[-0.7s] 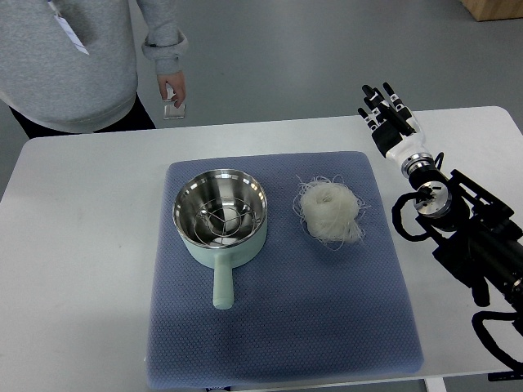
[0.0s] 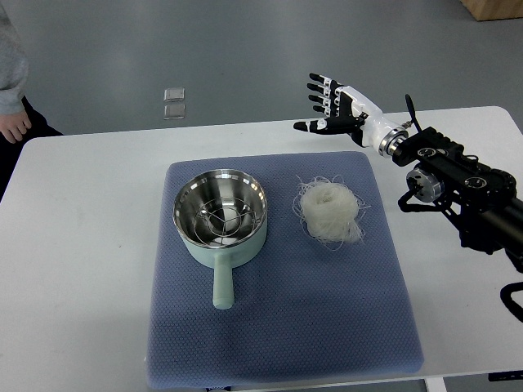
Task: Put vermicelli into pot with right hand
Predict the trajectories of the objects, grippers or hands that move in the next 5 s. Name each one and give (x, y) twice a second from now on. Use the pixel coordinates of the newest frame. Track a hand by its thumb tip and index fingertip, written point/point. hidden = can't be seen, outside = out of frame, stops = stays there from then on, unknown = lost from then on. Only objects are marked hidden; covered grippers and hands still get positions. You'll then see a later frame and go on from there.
white vermicelli bundle: (330, 212) (330, 212) (330, 212) (330, 213) (330, 209) (306, 154) (253, 172) (209, 204) (219, 213) stops
right robot hand, black and white: (295, 126)/(313, 107) (320, 163)/(302, 132) (341, 202)/(295, 161) (348, 224)/(310, 182) (344, 211)/(320, 178) (321, 152)/(296, 117) (268, 168)/(242, 134) (223, 200)/(195, 168) (236, 194)/(202, 165) (271, 103)/(248, 75) (366, 29)/(363, 19)

